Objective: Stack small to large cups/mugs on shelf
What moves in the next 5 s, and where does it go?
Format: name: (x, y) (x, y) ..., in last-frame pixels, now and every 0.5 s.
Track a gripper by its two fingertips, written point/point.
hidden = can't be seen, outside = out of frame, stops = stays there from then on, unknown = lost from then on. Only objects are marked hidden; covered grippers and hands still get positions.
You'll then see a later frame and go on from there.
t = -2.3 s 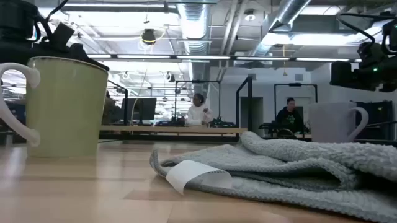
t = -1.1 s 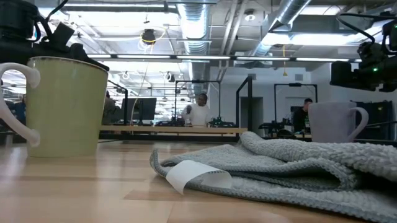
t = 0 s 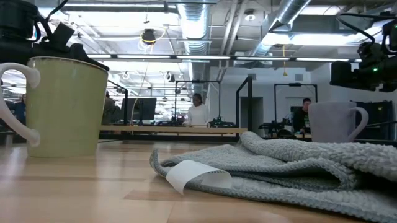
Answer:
robot's left gripper: (106, 71)/(109, 71) (106, 71)/(109, 71) (106, 71)/(109, 71) (106, 71)/(109, 71) (106, 71)/(109, 71) (106, 71)/(109, 70) (109, 67)/(110, 65) (111, 49)/(109, 45) (107, 32)/(103, 25) (102, 27)/(99, 21) (111, 16)/(108, 9)

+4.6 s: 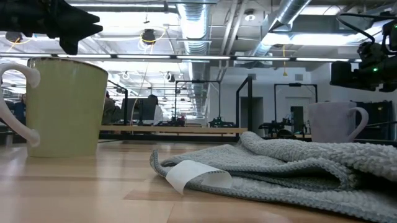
robot's left gripper: (103, 28)/(100, 21) (111, 9)/outside (116, 12)/(110, 3) (116, 13)/outside (119, 17)/outside (117, 27)/(106, 4) (108, 28)/(101, 4) (73, 19)/outside (27, 43)/(35, 13) (6, 55)/(26, 30) (9, 77)/(31, 64)

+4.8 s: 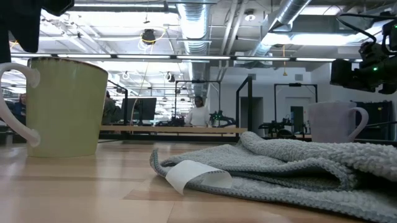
green mug with white handle: (63, 107) (63, 107) (63, 107) (63, 107) (63, 107) (67, 107) (75, 108) (81, 108) (83, 108) (87, 108) (93, 108)
robot's left gripper: (7, 70)/(29, 52) (9, 79)/(32, 67) (16, 77)/(34, 61) (21, 80)/(42, 68) outside/(17, 88) (26, 96)/(41, 86) (36, 98)/(53, 89) (44, 98)/(60, 91) (49, 97)/(58, 93) (51, 96)/(56, 94) (52, 96)/(55, 95)

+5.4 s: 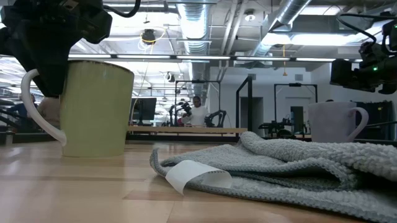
green mug with white handle: (93, 108) (93, 108) (100, 104) (106, 100) (114, 95) (123, 88) (133, 82) (136, 83) (139, 85) (140, 93) (137, 96)
robot's left gripper: (52, 96)/(55, 95) (52, 96)/(55, 95) (57, 97)/(59, 96) (71, 99)/(73, 98) (88, 77)/(90, 76) (106, 69)/(109, 68) (119, 75)/(122, 75) (125, 77)/(128, 77) (132, 80)/(135, 80) (131, 87)/(134, 86) (129, 91)/(132, 90)

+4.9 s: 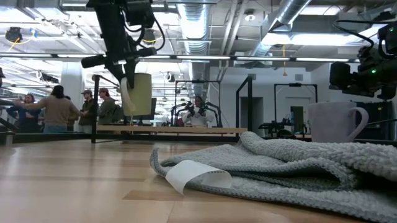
green mug with white handle: (136, 94) (139, 107) stops
robot's left gripper: (129, 89)/(131, 88) (132, 99)/(134, 99) (129, 100)/(134, 99) (128, 100)/(135, 99) (128, 100)/(135, 99) (124, 101)/(139, 99) (119, 102)/(141, 99) (120, 96)/(142, 92) (120, 95)/(141, 90) (120, 94)/(142, 89) (121, 67)/(142, 62)

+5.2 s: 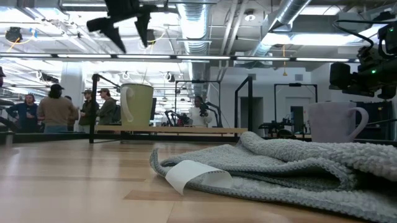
robot's left gripper: (126, 53)/(145, 48) (117, 7)/(130, 0) (103, 31)/(110, 27) (112, 28)/(116, 22) (110, 45)/(114, 42) (111, 57)/(115, 56) (101, 44)/(105, 40) (103, 61)/(108, 61) (98, 66)/(105, 67) (90, 64)/(101, 66) (87, 76)/(99, 77)

